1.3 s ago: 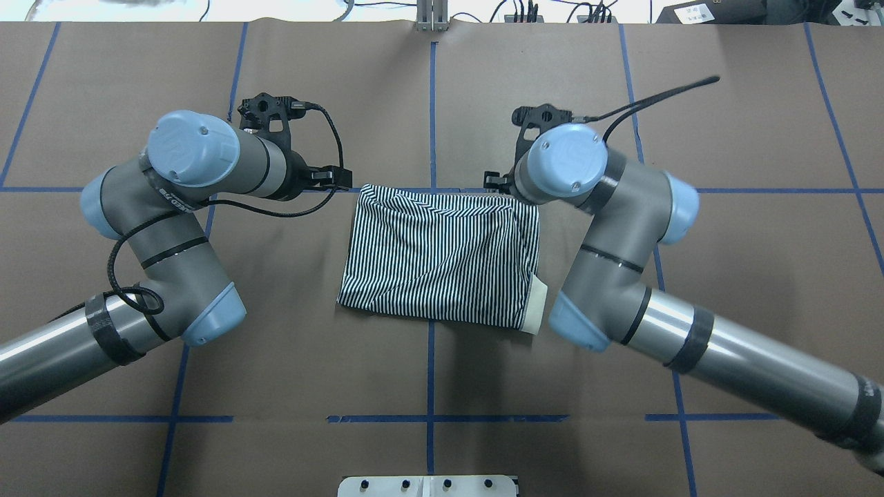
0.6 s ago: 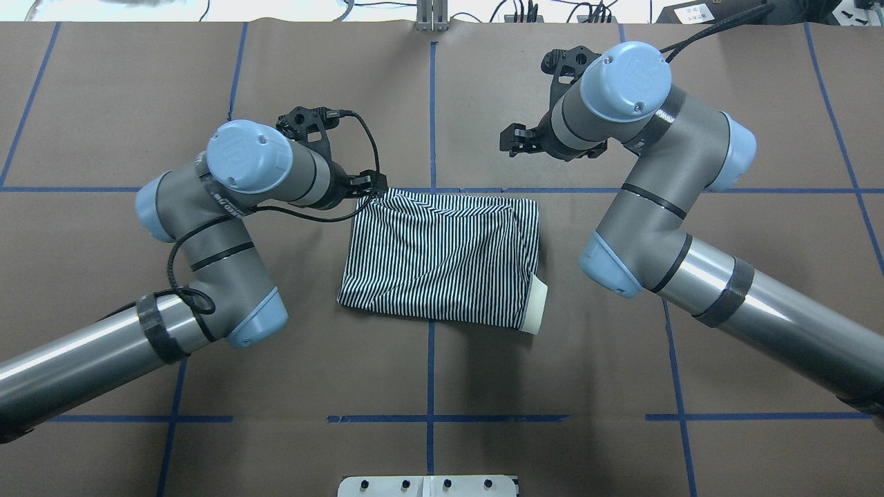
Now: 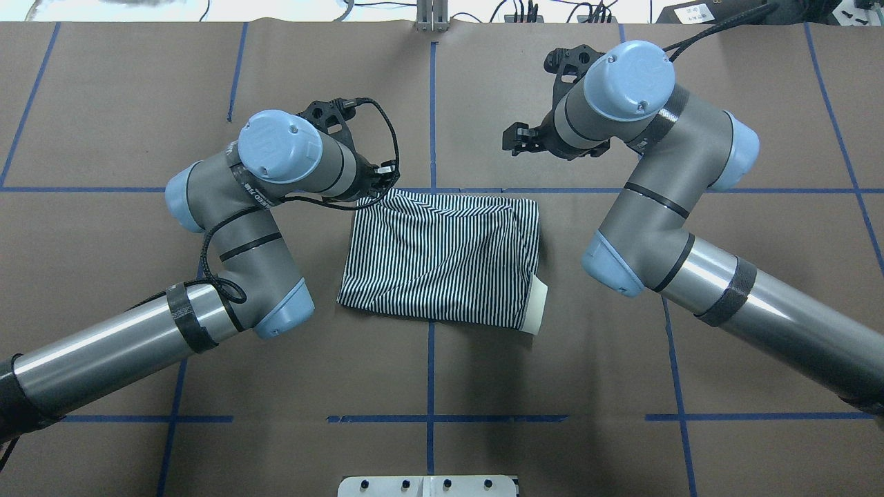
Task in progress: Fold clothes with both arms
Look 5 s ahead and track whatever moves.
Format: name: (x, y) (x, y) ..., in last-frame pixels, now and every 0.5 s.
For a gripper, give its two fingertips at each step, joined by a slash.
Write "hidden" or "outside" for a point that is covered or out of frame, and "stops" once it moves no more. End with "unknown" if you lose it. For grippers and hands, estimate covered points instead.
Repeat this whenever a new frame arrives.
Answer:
black and white striped garment: (441, 257) (441, 257) (441, 257) (441, 257) (441, 257) (434, 247) (430, 239) stops
robot's left gripper: (376, 191)/(385, 188) (387, 186)/(401, 182) (388, 191)/(404, 186) (393, 202)/(409, 197) (402, 205)/(406, 204) (377, 167)/(378, 166) (365, 163)/(378, 160) (339, 159)/(386, 155) (226, 151)/(277, 161) outside/(45, 134) outside
robot's right gripper: (515, 151)/(566, 155) (516, 152)/(566, 156) (519, 154)/(569, 157) (521, 155)/(571, 159) (521, 156)/(571, 159) (519, 158)/(569, 161) (518, 160)/(568, 163) (522, 157)/(572, 160) (610, 148)/(665, 144) (799, 134)/(857, 119) outside

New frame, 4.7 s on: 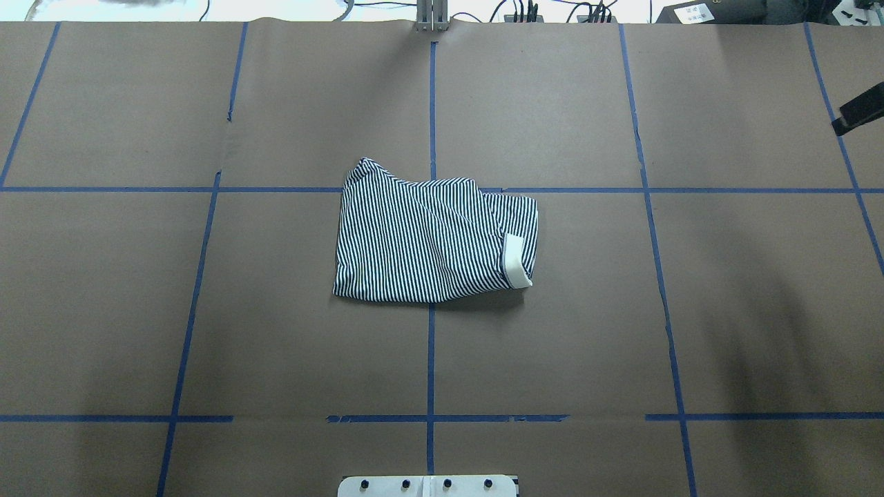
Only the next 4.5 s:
robot's right gripper: (854, 129)/outside outside outside outside outside outside outside stops

